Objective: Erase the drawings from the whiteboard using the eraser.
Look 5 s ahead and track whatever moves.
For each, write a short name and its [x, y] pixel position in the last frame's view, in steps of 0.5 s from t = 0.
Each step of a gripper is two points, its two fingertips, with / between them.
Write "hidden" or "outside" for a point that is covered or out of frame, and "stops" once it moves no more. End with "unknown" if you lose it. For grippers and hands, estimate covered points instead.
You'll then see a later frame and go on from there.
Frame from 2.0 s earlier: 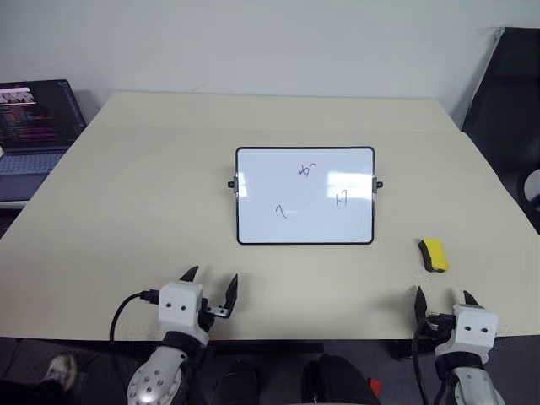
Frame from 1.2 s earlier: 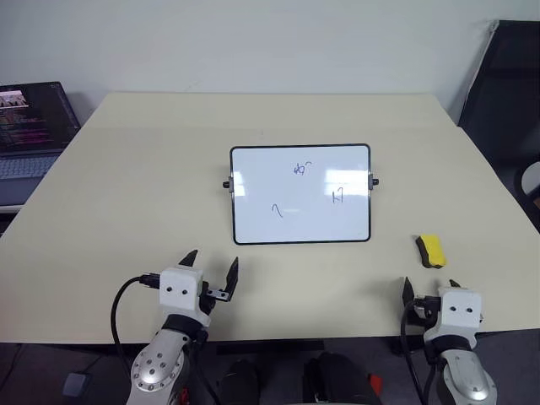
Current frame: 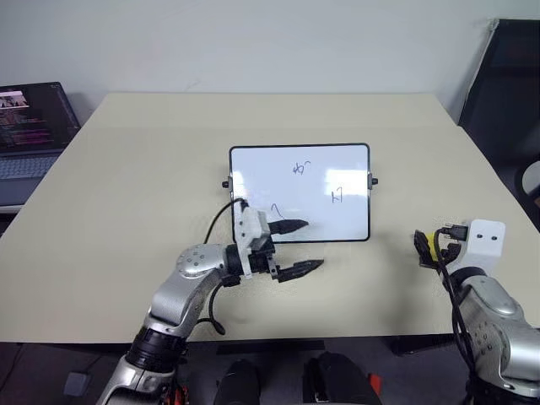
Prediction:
yellow and black eraser: [431, 251] [428, 250] [429, 249] [430, 242] [413, 214] [375, 183] [343, 185] [340, 211] [334, 197] [333, 204] [348, 214]
left gripper: [309, 223]/[324, 261] [329, 243]/[337, 285] [326, 243]/[334, 284] [321, 237]/[330, 275] [305, 210]/[320, 243] [295, 195]/[314, 226] [292, 184]/[312, 214] [291, 187]/[311, 218] [289, 190]/[308, 221] [283, 192]/[303, 222] [275, 190]/[296, 219]
right gripper: [416, 230]/[457, 233] [414, 238]/[453, 239] [416, 236]/[449, 237] [416, 230]/[439, 230] [398, 203]/[422, 204] [359, 172]/[383, 175] [329, 178]/[351, 177] [326, 206]/[349, 203] [320, 192]/[342, 189] [319, 199]/[340, 196] [332, 209]/[354, 204]

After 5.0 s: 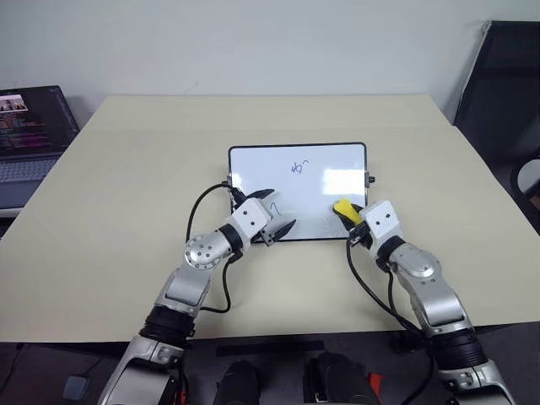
yellow and black eraser: [348, 214] [360, 195] [353, 180] [330, 167] [309, 155] [301, 156] [296, 161] [295, 162] [295, 160] [298, 165] [306, 181]
left gripper: [275, 190]/[296, 219] [273, 190]/[295, 219] [262, 196]/[286, 223] [257, 194]/[281, 222] [256, 186]/[280, 215] [257, 185]/[280, 214] [258, 185]/[281, 214] [261, 182]/[284, 211] [260, 173]/[285, 203] stops
right gripper: [332, 209]/[354, 204] [343, 187]/[366, 184] [336, 173]/[359, 170] [313, 160]/[336, 156] [292, 150]/[315, 145] [285, 151]/[307, 146] [281, 157]/[302, 151] [281, 159]/[302, 152] [282, 158]/[302, 151] [285, 163]/[305, 156] [294, 180]/[313, 172]

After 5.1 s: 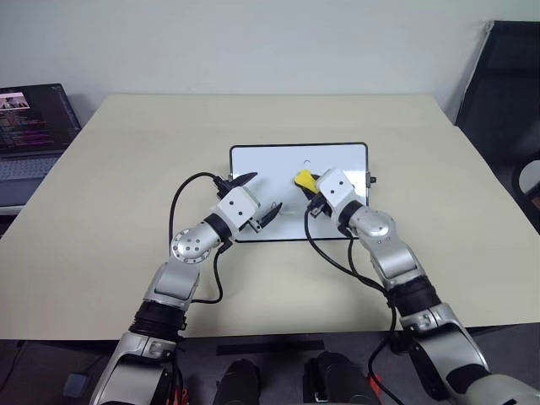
yellow and black eraser: [308, 184] [309, 184] [304, 168] [324, 190] [333, 192] [317, 188] [302, 186] [289, 188] [282, 192] [278, 202] [288, 210]
left gripper: [258, 173]/[283, 202] [256, 172]/[281, 201] [256, 173]/[280, 202] [257, 173]/[282, 202] [256, 202]/[281, 230] [239, 215]/[267, 241] [234, 213]/[263, 239] [236, 207]/[264, 233] [235, 203]/[264, 229] stops
right gripper: [295, 183]/[315, 175] [296, 183]/[315, 175] [291, 167]/[310, 159] [310, 188]/[331, 181] [319, 189]/[340, 182] [301, 185]/[321, 177] [286, 184]/[305, 175] [274, 186]/[291, 177] [268, 192]/[283, 181] [267, 205]/[279, 192] [279, 215]/[289, 201]

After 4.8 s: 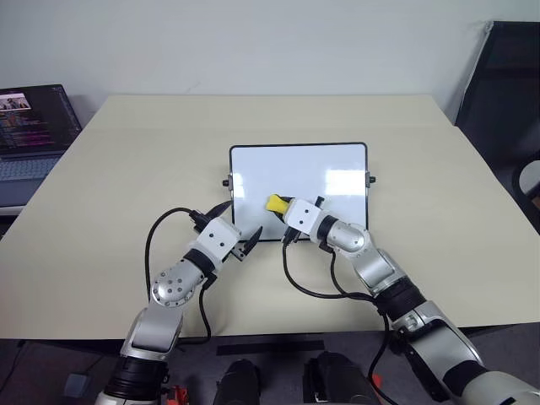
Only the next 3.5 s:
yellow and black eraser: [280, 206] [301, 217] [350, 205] [402, 196] [413, 211] [423, 225] [427, 232] [427, 234]
left gripper: [232, 200]/[262, 226] [233, 201]/[262, 226] [255, 193]/[282, 220] [294, 196]/[316, 230] [308, 210]/[324, 245] [322, 223]/[332, 260] [321, 224]/[331, 260] [284, 217]/[305, 243]
right gripper: [271, 211]/[281, 197] [291, 222]/[302, 207] [337, 206]/[354, 195] [386, 194]/[407, 186] [397, 206]/[419, 200] [409, 219]/[431, 214] [412, 224]/[442, 219] [419, 230]/[458, 228]

